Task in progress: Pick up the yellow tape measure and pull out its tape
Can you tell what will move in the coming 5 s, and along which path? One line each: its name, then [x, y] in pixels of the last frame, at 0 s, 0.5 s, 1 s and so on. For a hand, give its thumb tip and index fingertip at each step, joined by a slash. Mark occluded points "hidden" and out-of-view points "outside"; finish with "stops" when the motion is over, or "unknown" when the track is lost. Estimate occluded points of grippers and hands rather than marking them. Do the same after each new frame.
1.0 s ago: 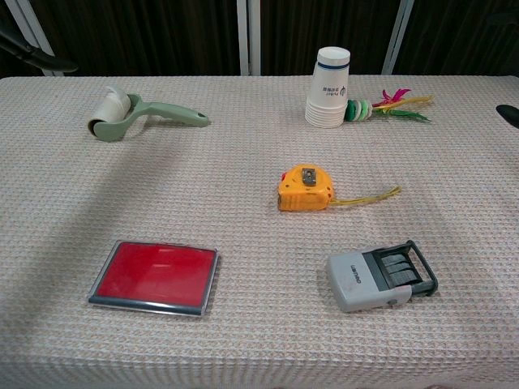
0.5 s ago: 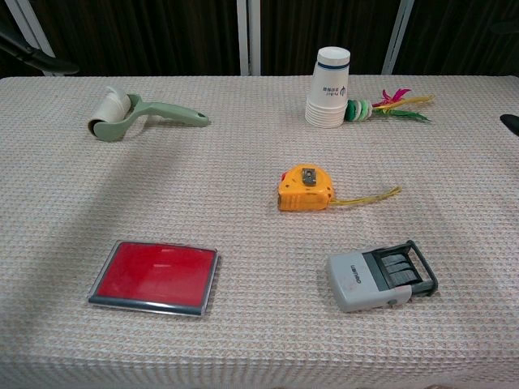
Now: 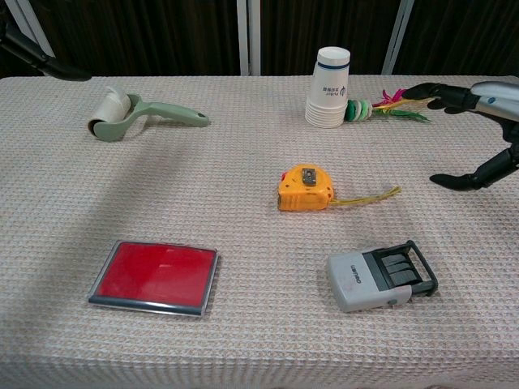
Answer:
yellow tape measure: [306, 188] [306, 188] [306, 188] [306, 188] [302, 185] [294, 158] [280, 97] [260, 51] [242, 42] [228, 41] [226, 48]
left robot hand: [90, 77]/[88, 2] [92, 83]/[94, 10] [89, 89]/[96, 17] [87, 92]/[95, 20] [86, 95]/[94, 25] [87, 95]/[96, 24] [104, 70]/[112, 10] [139, 34]/[145, 0] [179, 19]/[183, 0] [216, 20]/[214, 0] [224, 23]/[219, 3]
right robot hand: [431, 178]/[403, 95] [340, 198]/[309, 126] [310, 202]/[285, 140] [306, 207]/[287, 161] [303, 205]/[289, 166] [292, 179]/[285, 138] [272, 114]/[280, 73] [247, 62]/[270, 30] [229, 49]/[256, 25] [215, 48]/[243, 25] [213, 54]/[240, 31]

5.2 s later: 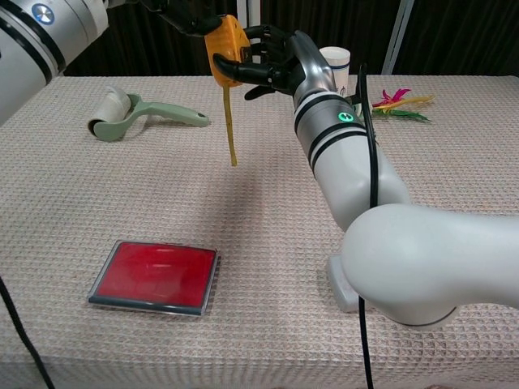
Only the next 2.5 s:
yellow tape measure: [228, 50] [228, 49] [226, 49] [237, 58] [267, 76] [289, 87]
left robot hand: [221, 21]/[216, 5] [216, 18]/[215, 9] [213, 7]/[215, 2] [208, 0]/[210, 0] outside outside
right robot hand: [215, 57]/[242, 33] [215, 55]/[243, 31] [214, 56]/[241, 31] [225, 66]/[250, 38] [257, 85]/[278, 54] [280, 96]/[301, 66]

